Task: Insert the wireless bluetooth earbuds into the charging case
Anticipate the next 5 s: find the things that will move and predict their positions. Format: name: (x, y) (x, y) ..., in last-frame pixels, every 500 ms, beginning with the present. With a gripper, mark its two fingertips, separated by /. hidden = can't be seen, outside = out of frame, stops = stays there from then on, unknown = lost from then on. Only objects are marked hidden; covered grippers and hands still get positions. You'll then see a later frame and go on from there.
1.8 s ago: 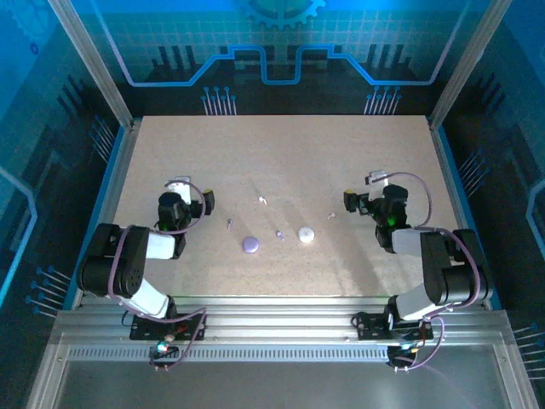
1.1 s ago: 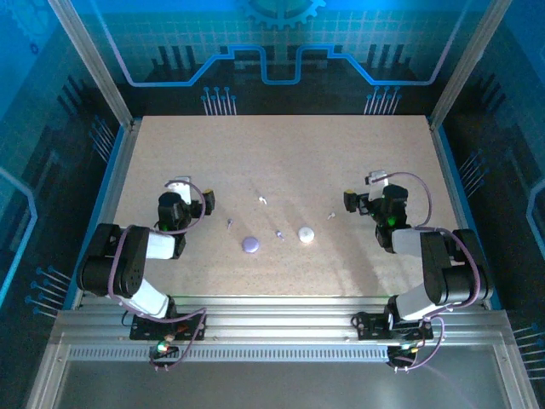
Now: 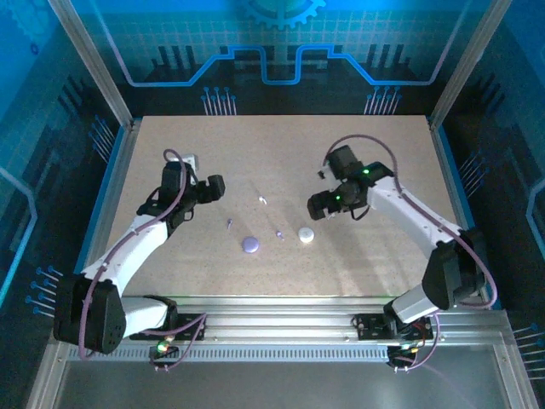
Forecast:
white round charging case: (306, 234) (306, 234) (306, 234) (306, 234) (310, 209) (298, 197) (291, 196) (289, 197) (288, 198) (288, 196) (286, 190)
robot's left gripper: (192, 185)/(218, 181) (194, 199)/(220, 193) (193, 200)/(219, 195) (193, 201)/(219, 195) (220, 191)/(244, 193) (266, 198)/(278, 213) (275, 193)/(287, 210) (276, 189)/(287, 203) (279, 192)/(288, 203) (286, 196)/(289, 201) (282, 191)/(284, 194)
robot's right gripper: (316, 211)/(344, 203) (301, 239)/(322, 230) (297, 239)/(317, 231) (301, 237)/(313, 232) (302, 212)/(315, 211) (294, 191)/(302, 197) (286, 187)/(292, 194) (285, 192)/(292, 199) (285, 193)/(291, 200) (284, 193)/(291, 200) (291, 193)/(305, 194)

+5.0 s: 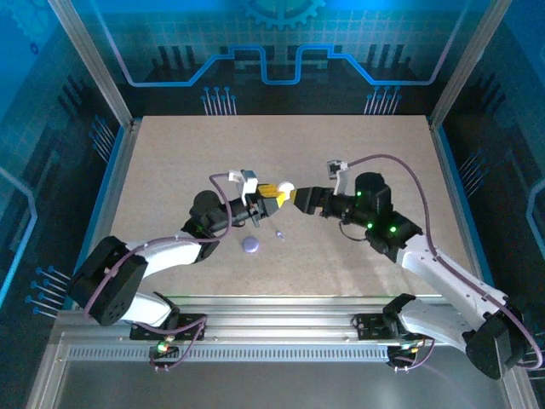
white round charging case: (286, 190) (289, 191) (292, 193) (292, 194) (293, 196) (297, 204) (293, 212) (288, 221) (286, 226) stops
robot's left gripper: (282, 190)/(284, 194) (288, 189)/(289, 193) (288, 191)/(288, 195) (290, 193)/(290, 197) (289, 192)/(290, 199) (280, 196)/(284, 215) (279, 218)/(281, 237) (284, 222)/(285, 239) (285, 226)/(286, 235) stops
robot's right gripper: (292, 193)/(305, 193) (305, 200)/(312, 183) (300, 200)/(303, 183) (297, 196)/(296, 185) (297, 194)/(296, 190) (302, 203)/(302, 199) (294, 220)/(294, 215) (289, 226)/(289, 221) (287, 228)/(287, 223) (287, 230)/(286, 218) (296, 229)/(295, 216)

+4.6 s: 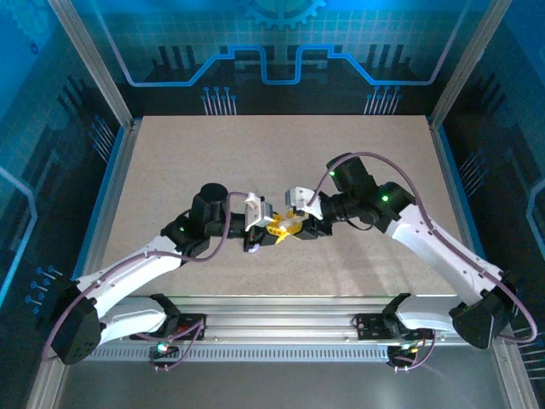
white round charging case: (287, 225) (287, 225) (287, 226) (287, 226) (286, 226) (286, 226) (287, 225) (288, 224) (282, 217) (251, 201) (215, 199)
robot's left gripper: (286, 226)/(287, 232) (288, 226)/(288, 232) (288, 225)/(288, 232) (288, 223)/(288, 233) (287, 225)/(287, 236) (287, 227)/(287, 233) (287, 227)/(287, 233) (287, 226)/(287, 232) (286, 224)/(287, 230) (252, 205)/(255, 209) (217, 203)/(222, 205)
robot's right gripper: (289, 231)/(289, 217) (295, 230)/(294, 217) (294, 227)/(293, 223) (292, 228)/(292, 223) (292, 228)/(292, 224) (292, 231)/(291, 216) (291, 228)/(291, 215) (294, 217)/(295, 203) (294, 215)/(296, 200) (284, 193)/(292, 183) (267, 192)/(277, 187)

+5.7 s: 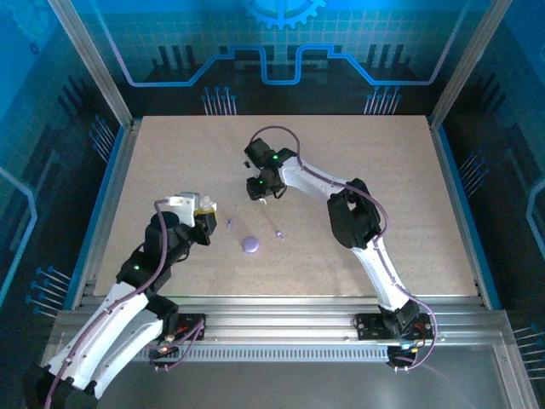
white round charging case: (207, 205) (207, 205) (207, 205) (208, 205) (208, 205) (213, 205) (226, 205) (251, 197) (279, 188) (285, 185) (286, 185)
robot's left gripper: (208, 210)/(213, 211) (208, 210)/(213, 211) (208, 210)/(213, 211) (208, 210)/(213, 211) (208, 210)/(213, 211) (210, 209)/(215, 210) (224, 210)/(229, 211) (264, 207)/(267, 210) (283, 191)/(287, 194) (291, 188)/(294, 192) (292, 188)/(295, 191)
robot's right gripper: (254, 195)/(263, 192) (256, 195)/(264, 192) (259, 198)/(266, 195) (260, 198)/(267, 196) (261, 198)/(267, 196) (269, 202)/(273, 200) (283, 188)/(286, 187) (294, 175)/(298, 174) (295, 166)/(298, 164) (298, 166)/(302, 164) (292, 172)/(295, 169)

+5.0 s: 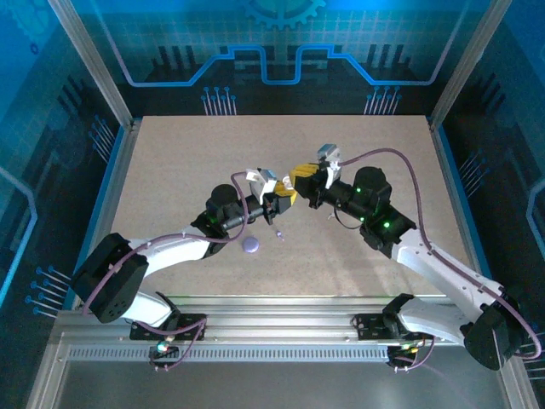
white round charging case: (286, 185) (287, 186) (286, 185) (288, 185) (288, 187) (295, 196) (297, 201) (296, 202) (293, 201) (285, 198) (277, 194)
white earbud: hidden hidden hidden hidden hidden (300, 202) (300, 205) (299, 205) (297, 204) (290, 200) (282, 195)
robot's left gripper: (292, 187)/(295, 191) (294, 188)/(297, 192) (294, 187)/(296, 191) (295, 190)/(297, 194) (294, 189)/(297, 193) (296, 198)/(298, 203) (297, 205)/(298, 210) (297, 206)/(299, 212) (292, 203)/(294, 208) (278, 197)/(281, 201) (275, 198)/(279, 202)
robot's right gripper: (292, 172)/(295, 169) (290, 175)/(292, 172) (291, 177)/(293, 174) (291, 184)/(294, 180) (289, 182)/(296, 174) (306, 190)/(315, 180) (303, 202)/(310, 193) (300, 204)/(306, 196) (303, 196)/(309, 190) (322, 197)/(332, 200) (340, 212)/(349, 218)

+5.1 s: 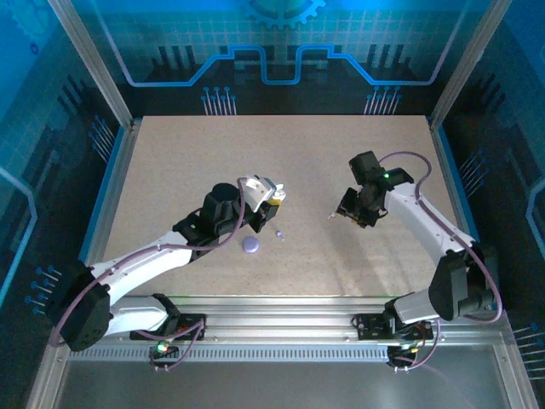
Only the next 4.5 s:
robot's right gripper: (342, 214)/(352, 220) (337, 217)/(347, 223) (329, 212)/(338, 217) (328, 214)/(336, 218) (330, 216)/(335, 218) (329, 212)/(335, 215) (328, 209)/(336, 212) (326, 210)/(335, 212) (325, 210)/(334, 209) (329, 215)/(336, 212)

